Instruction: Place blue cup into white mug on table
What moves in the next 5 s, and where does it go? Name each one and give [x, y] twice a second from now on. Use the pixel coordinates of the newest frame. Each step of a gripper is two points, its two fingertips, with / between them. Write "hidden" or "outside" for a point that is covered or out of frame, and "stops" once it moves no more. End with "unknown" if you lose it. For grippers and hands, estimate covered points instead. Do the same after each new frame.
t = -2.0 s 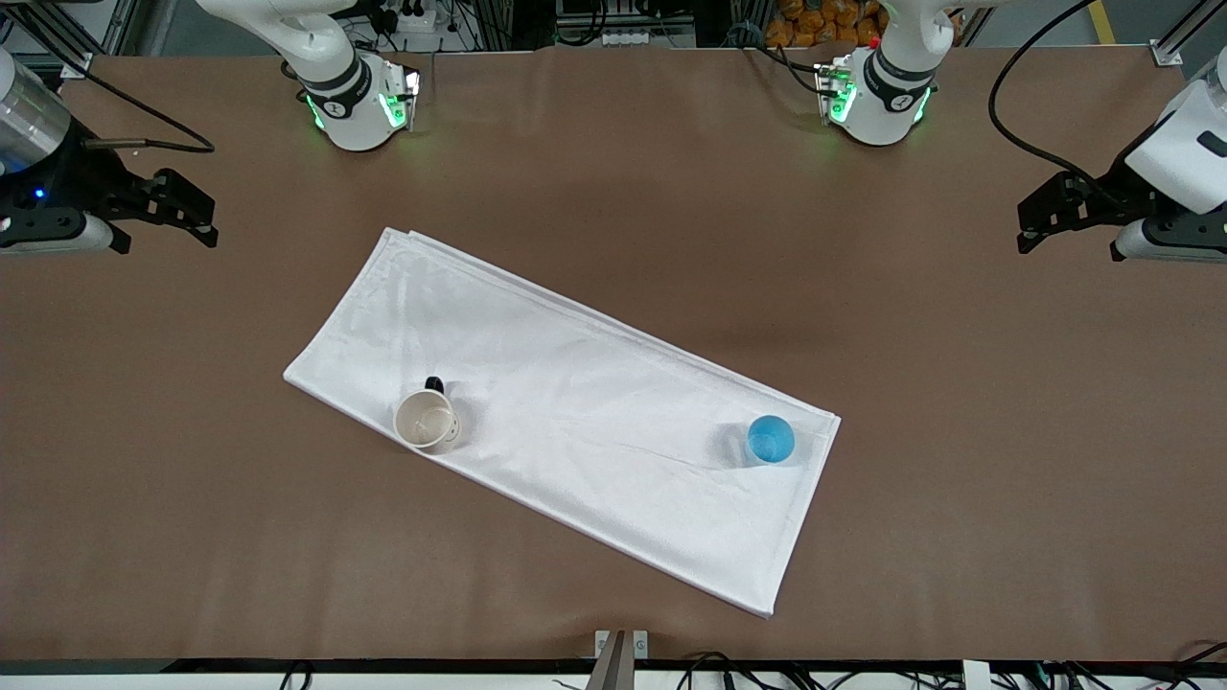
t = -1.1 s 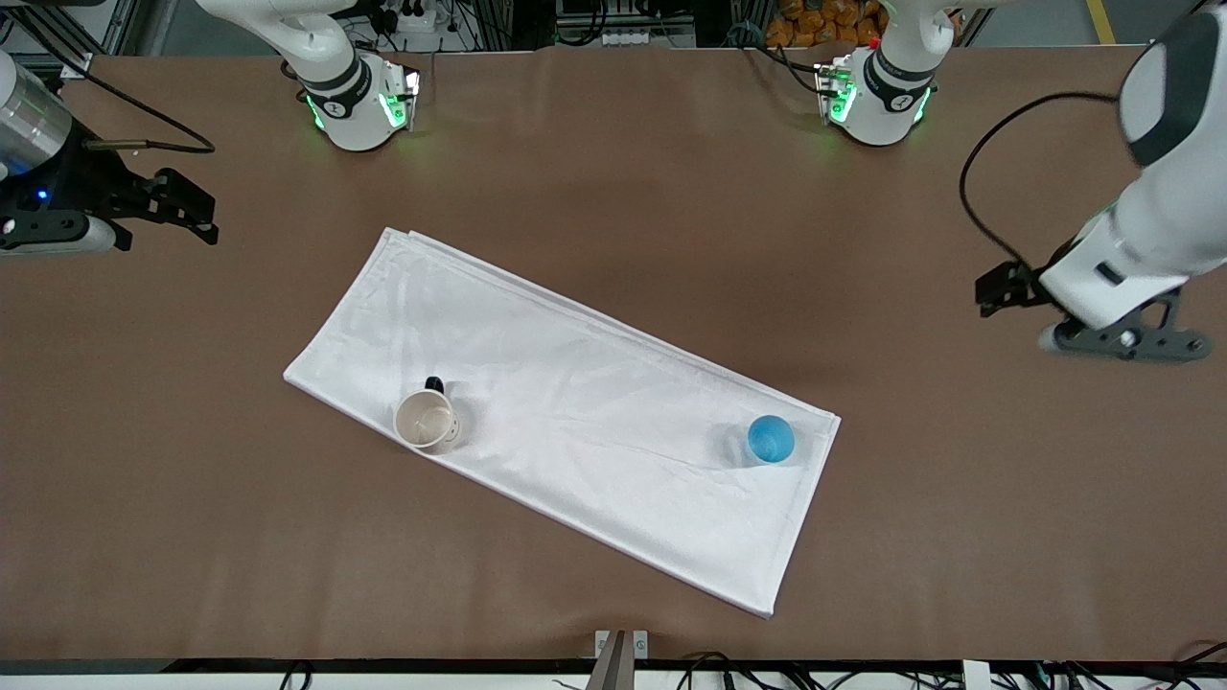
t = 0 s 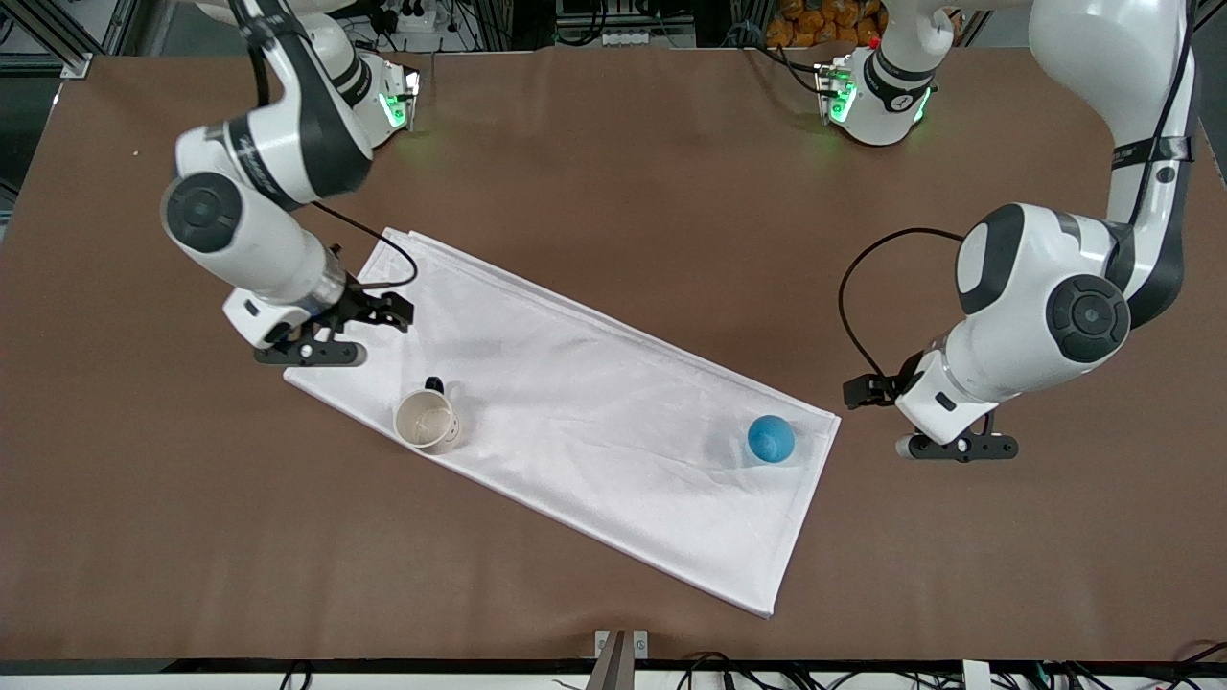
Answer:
white mug with black handle: [427, 418] [427, 418] [427, 418] [426, 424] [494, 391] [581, 347] [668, 303] [692, 287] stops
blue cup: [769, 439] [769, 439] [769, 439] [767, 439] [794, 418] [827, 392] [861, 366] [868, 347] [868, 340] [867, 338] [806, 317]
robot's left gripper: [851, 404]/[911, 405] [791, 433]/[845, 432] [758, 439]/[810, 439] [768, 444]/[794, 443] [782, 447]/[784, 447] [838, 424]/[841, 424] [889, 371]/[892, 371] [890, 349]/[892, 349] [890, 343]/[893, 343] [890, 342]/[892, 343] [829, 324]/[831, 324]
robot's right gripper: [344, 327]/[403, 326] [396, 366]/[449, 366] [418, 381]/[453, 382] [427, 392]/[437, 392] [477, 372]/[489, 373] [619, 298]/[630, 298] [677, 260]/[687, 260] [689, 254]/[698, 254] [684, 248]/[716, 248] [662, 231]/[717, 235] [545, 207]/[614, 217]

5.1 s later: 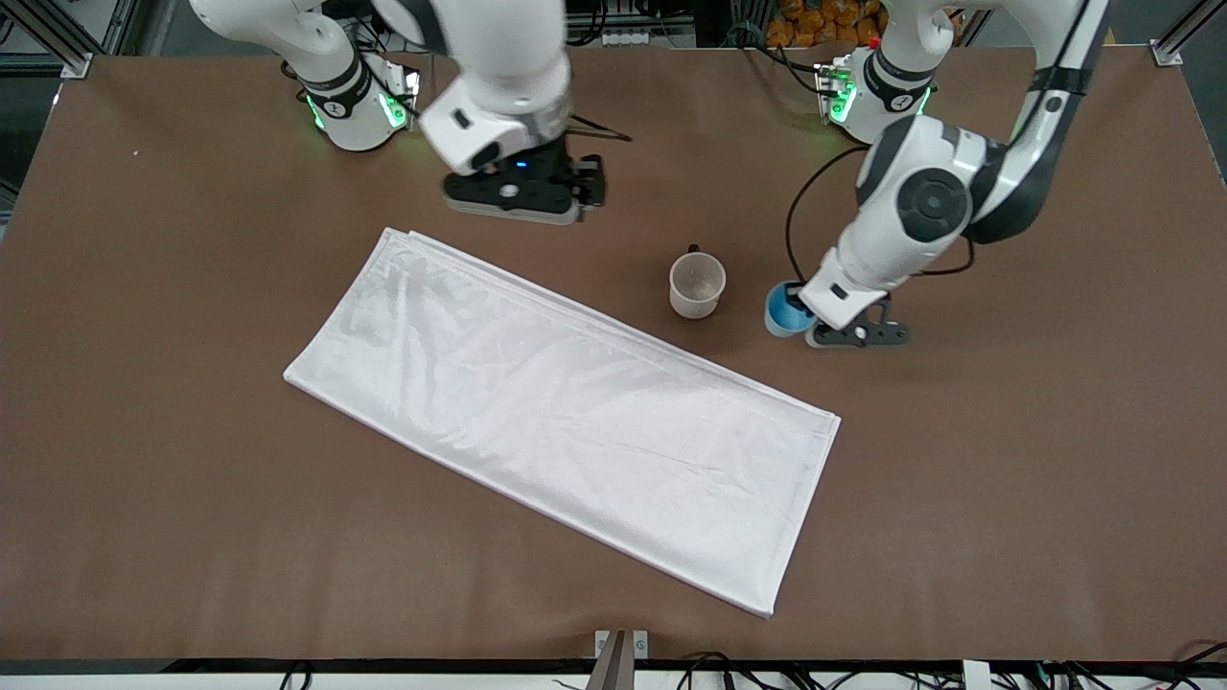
blue cup: [788, 310] [731, 276] [709, 270] [704, 282] hidden hidden [713, 276] stops
robot's left gripper: [807, 310]/[809, 310] [753, 276]/[755, 276] [732, 266]/[734, 266] [731, 269]/[733, 269] [715, 276]/[730, 275] [770, 341]/[826, 333] [850, 363]/[912, 356] [951, 343]/[1017, 346] [1023, 287]/[1094, 294] [1058, 278]/[1136, 286] [1054, 259]/[1136, 271]
robot's right gripper: [506, 205]/[577, 215] [303, 243]/[382, 247] [194, 269]/[275, 269] [138, 266]/[220, 260] [138, 265]/[217, 256] [145, 271]/[222, 262] [143, 271]/[220, 262] [139, 269]/[217, 260] [126, 266]/[206, 257] [122, 263]/[203, 254] [118, 250]/[198, 241]

